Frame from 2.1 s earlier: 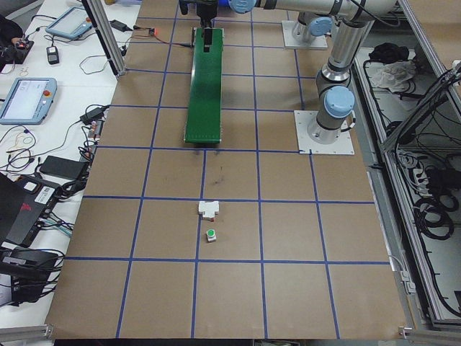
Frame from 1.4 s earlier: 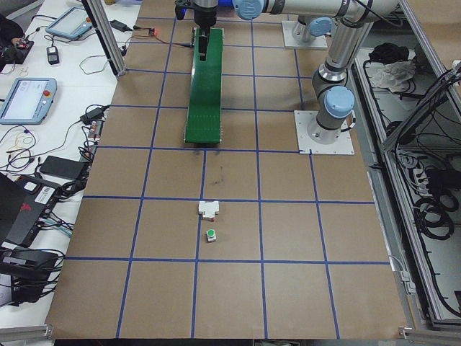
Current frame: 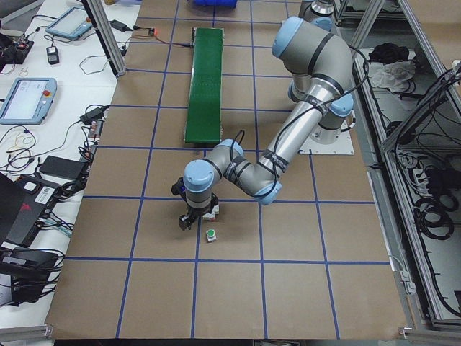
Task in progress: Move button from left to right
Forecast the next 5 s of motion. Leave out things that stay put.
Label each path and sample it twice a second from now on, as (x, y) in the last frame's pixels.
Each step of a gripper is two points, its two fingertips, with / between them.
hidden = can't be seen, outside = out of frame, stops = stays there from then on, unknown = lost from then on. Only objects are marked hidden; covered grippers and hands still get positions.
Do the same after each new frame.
green push button: (211, 235) (211, 235) (211, 235) (211, 235) (207, 226) (195, 196) (183, 167) (182, 147) (190, 136) (197, 124) hidden
left gripper: (184, 229)/(204, 217) (189, 240)/(213, 226) (195, 240)/(214, 229) (201, 240)/(215, 232) (201, 230)/(213, 226) (190, 199)/(200, 196) (178, 168)/(188, 167) (178, 148)/(187, 148) (185, 136)/(194, 136) (193, 123)/(201, 123) (191, 120)/(205, 121)

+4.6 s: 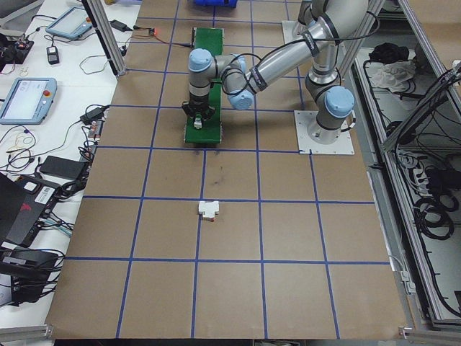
green push button: (198, 123) hidden hidden hidden hidden hidden hidden (204, 53) (204, 46) (205, 38) (206, 35)
left gripper: (194, 122)/(202, 122) (191, 120)/(206, 121) (188, 119)/(209, 120) (187, 116)/(211, 117) (187, 110)/(210, 109) (188, 104)/(210, 100) (194, 85)/(210, 77) (196, 57)/(206, 47) (199, 47)/(205, 38) (202, 41)/(205, 33) (202, 40)/(205, 32)
right gripper: outside outside outside outside outside (209, 10)/(210, 4) outside outside outside (208, 29)/(209, 23) (208, 34)/(209, 28)

